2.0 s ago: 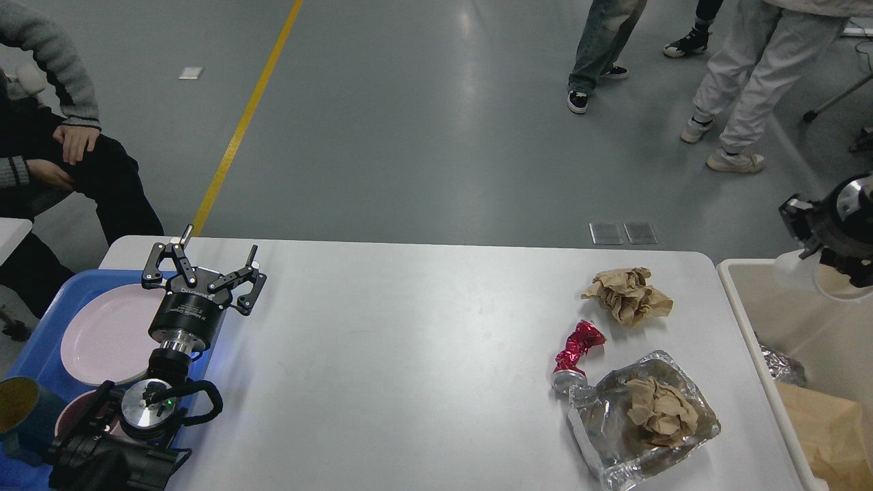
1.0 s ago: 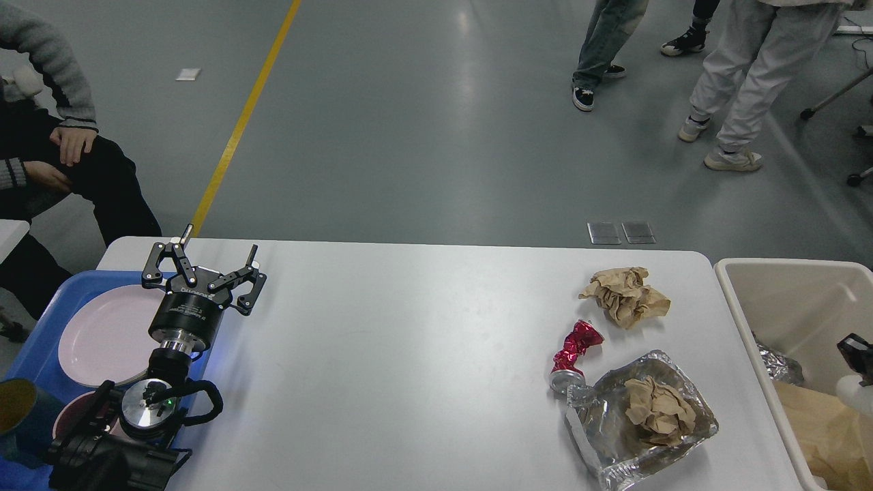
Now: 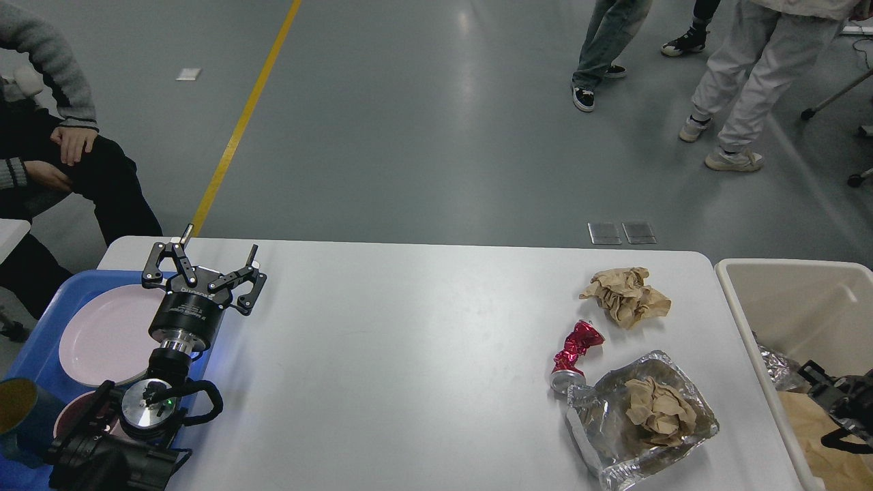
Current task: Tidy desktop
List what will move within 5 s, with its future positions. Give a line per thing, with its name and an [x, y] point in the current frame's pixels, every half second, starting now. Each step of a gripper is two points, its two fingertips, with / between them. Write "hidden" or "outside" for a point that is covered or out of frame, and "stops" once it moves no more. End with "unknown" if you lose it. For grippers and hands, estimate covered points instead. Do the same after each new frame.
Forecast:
aluminium foil tray: [640, 419] [640, 419] [640, 419] [640, 419] [640, 419] [640, 419] [640, 419] [640, 419] [648, 411] [661, 393] [724, 342]
crumpled brown paper wad: [660, 411] [660, 411] [660, 411] [660, 411] [660, 411] [660, 411] [660, 411] [660, 411] [663, 397] [667, 370] [729, 319]
robot's right gripper: [819, 380]/outside [797, 357]/[861, 392] [722, 303]/[799, 320] [614, 289]/[698, 297] [612, 338]/[687, 352] [609, 416]/[671, 452] [633, 434]/[677, 483] [643, 475]/[643, 475] [646, 475]/[646, 475] [680, 435]/[680, 435] [740, 354]/[740, 354]

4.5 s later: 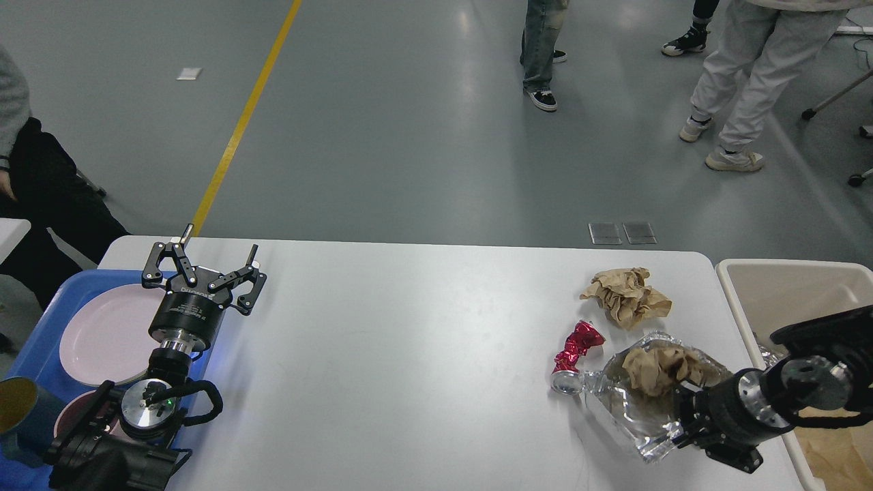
aluminium foil tray: [659, 394] [722, 344] [786, 293] [834, 314] [848, 378] [842, 403] [810, 430] stops
crumpled brown paper wad: [666, 371] [727, 320] [789, 270] [842, 301] [846, 382] [829, 418] hidden hidden hidden hidden hidden
robot's right gripper: [678, 438]/[678, 438] [739, 357]/[739, 357] [824, 321]/[824, 321] outside outside outside outside [817, 338]/outside [682, 283]/[762, 295] [596, 291]/[671, 308] [561, 320]/[617, 340]

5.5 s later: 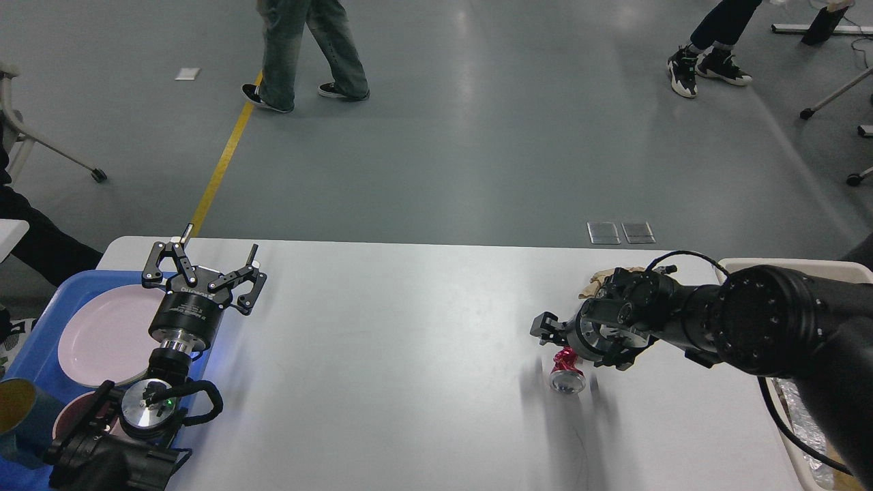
crushed red can: [576, 357] [573, 359] [582, 360] [613, 344] [667, 304] [747, 288] [871, 352] [865, 451] [843, 462] [835, 455] [829, 449]
robot's right gripper: [544, 341]/[593, 360] [552, 349]/[584, 362] [572, 358]/[572, 358] [599, 343]/[599, 343] [657, 302]/[657, 302] [725, 277]/[725, 277] outside outside [837, 410]/outside [839, 401]/outside [830, 351]/outside

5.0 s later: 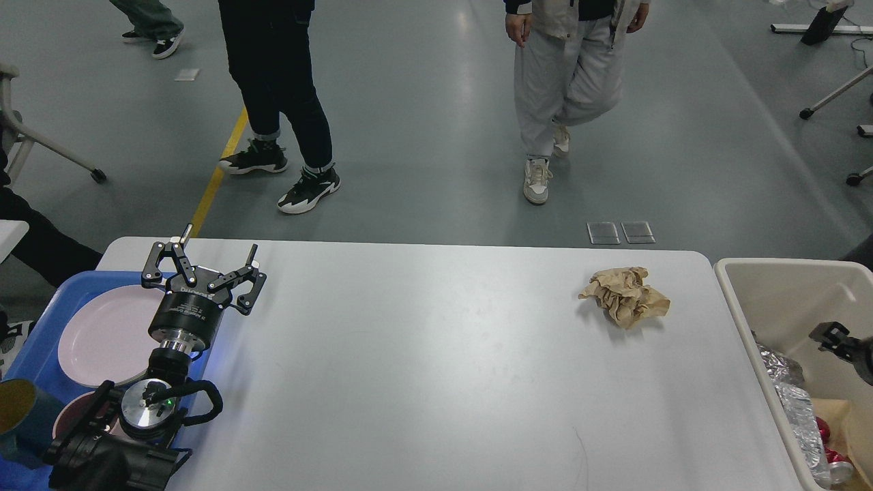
crumpled brown paper: [628, 296] [628, 296] [628, 296] [628, 296] [628, 296] [628, 296] [632, 299] [641, 303] [656, 305] [696, 323] [787, 328]
robot's right gripper: [829, 350]/outside [732, 299]/[805, 316] [656, 288]/[738, 295] [620, 246]/[689, 259] [596, 258]/[645, 275] [589, 283]/[637, 295] [609, 289]/[635, 297] [630, 303]/[630, 303] [644, 302]/[644, 302] [677, 304]/[677, 304] [767, 309]/[767, 309]

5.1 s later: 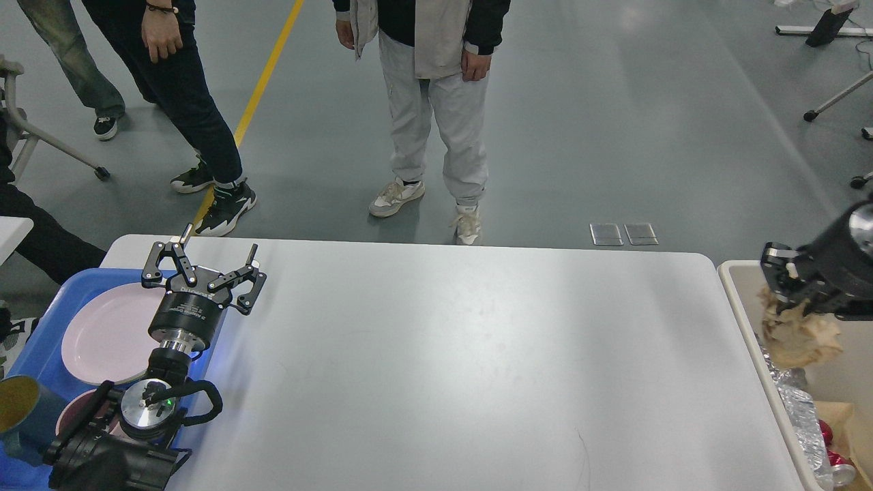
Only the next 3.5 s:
crumpled brown paper: [798, 329] hidden hidden [854, 431] [839, 430] [832, 409] stops
robot's right gripper: [792, 312]/[792, 312] outside outside [834, 405]/outside [833, 391]/outside [832, 266]/[804, 314] [733, 202]/[684, 239] unknown

